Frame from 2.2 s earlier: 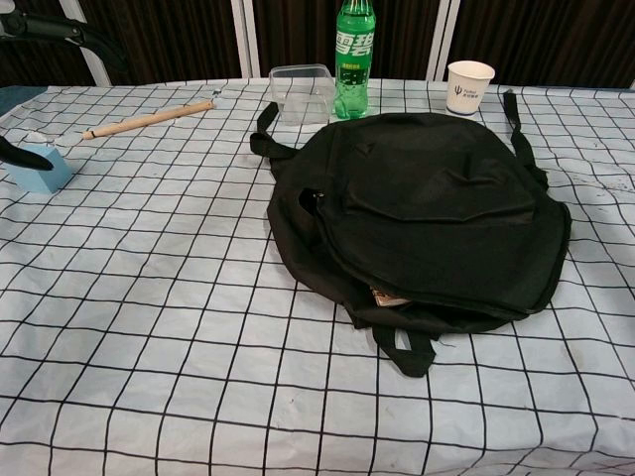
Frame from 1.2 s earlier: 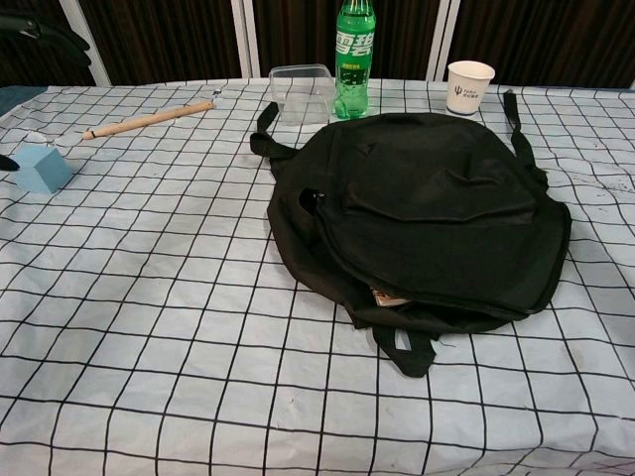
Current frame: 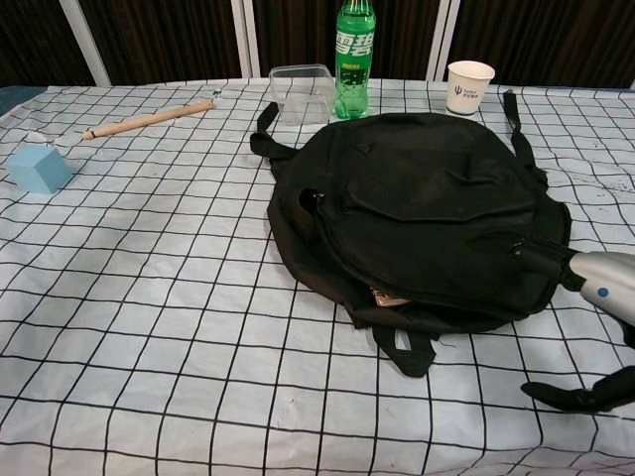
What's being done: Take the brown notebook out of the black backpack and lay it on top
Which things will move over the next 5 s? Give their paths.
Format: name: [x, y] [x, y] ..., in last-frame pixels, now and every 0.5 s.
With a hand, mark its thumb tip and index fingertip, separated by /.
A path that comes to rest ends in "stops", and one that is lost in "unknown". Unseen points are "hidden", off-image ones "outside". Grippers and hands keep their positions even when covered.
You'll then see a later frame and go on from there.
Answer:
black backpack: [417, 224] [417, 224] [417, 224] [417, 224] [417, 223] [418, 218] [422, 211] [423, 215] [424, 220] stops
left robot hand: outside outside outside outside outside outside [49, 236]/[125, 139] [203, 246]/[275, 163] [299, 268]/[373, 198] [333, 283]/[402, 224] [351, 281]/[412, 231]
right robot hand: [522, 387]/[470, 242] [491, 355]/[456, 231] [481, 321]/[457, 215] [496, 284]/[474, 190] [506, 246]/[485, 168] [502, 190]/[482, 138] [529, 121]/[513, 81] [532, 126]/[521, 93] [537, 141]/[531, 106] [541, 146]/[533, 112] [543, 149]/[537, 114]

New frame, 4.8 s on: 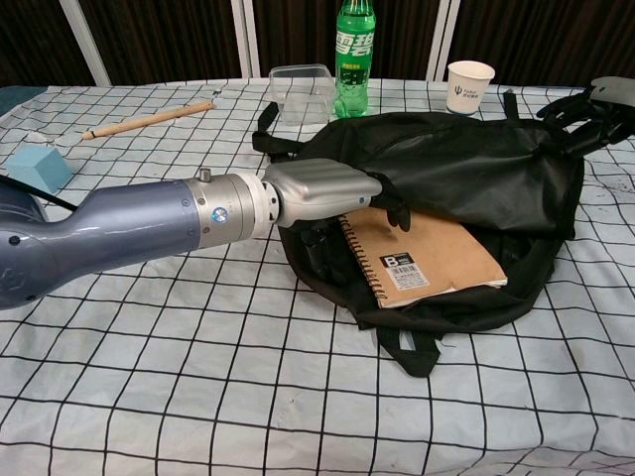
black backpack: [427, 221] [430, 220] [432, 219] [434, 217] [435, 210] [436, 210] [436, 208] [435, 212] [439, 217] [437, 220] [429, 228]
brown spiral notebook: [410, 240] [415, 239] [417, 237] [419, 236] [418, 220] [413, 212] [410, 198] [406, 174] [374, 130] [328, 50] [237, 5]
left robot hand: [342, 283]/[407, 230] [358, 279]/[415, 233] [365, 276]/[412, 237] [371, 272]/[406, 246] [375, 253]/[382, 236] [373, 228]/[373, 215] [365, 201]/[357, 180] [364, 150]/[360, 133] [343, 102]/[350, 71] outside outside
right robot hand: [543, 149]/[537, 114] [544, 148]/[539, 114] [546, 147]/[540, 112] [546, 145]/[538, 109] [548, 145]/[541, 109] [550, 143]/[542, 105] [551, 138]/[542, 96] [552, 138]/[542, 97] [557, 138]/[545, 98] [554, 149]/[538, 107] [543, 202]/[501, 138]

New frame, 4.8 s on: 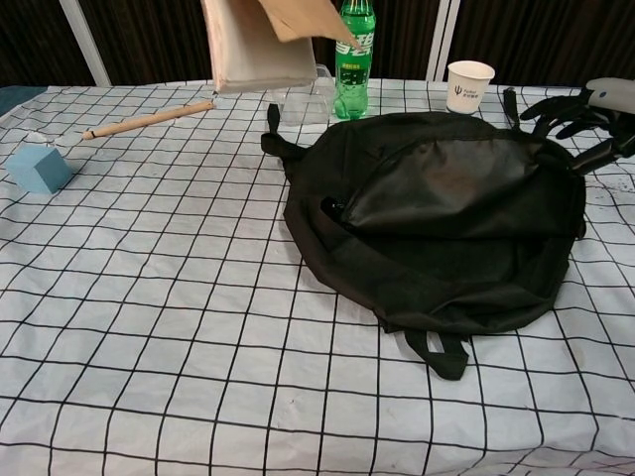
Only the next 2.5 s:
black backpack: [434, 222] [423, 238] stops
brown spiral notebook: [270, 5] [187, 5] [243, 20] [357, 91] [361, 195] [333, 246]
left robot hand: outside outside outside [361, 88]/[362, 61] [264, 149]/[290, 106] [97, 161]/[140, 92]
right robot hand: [543, 161]/[520, 117] [544, 264]/[473, 171] [556, 273]/[504, 167] [612, 216]/[571, 118] outside outside

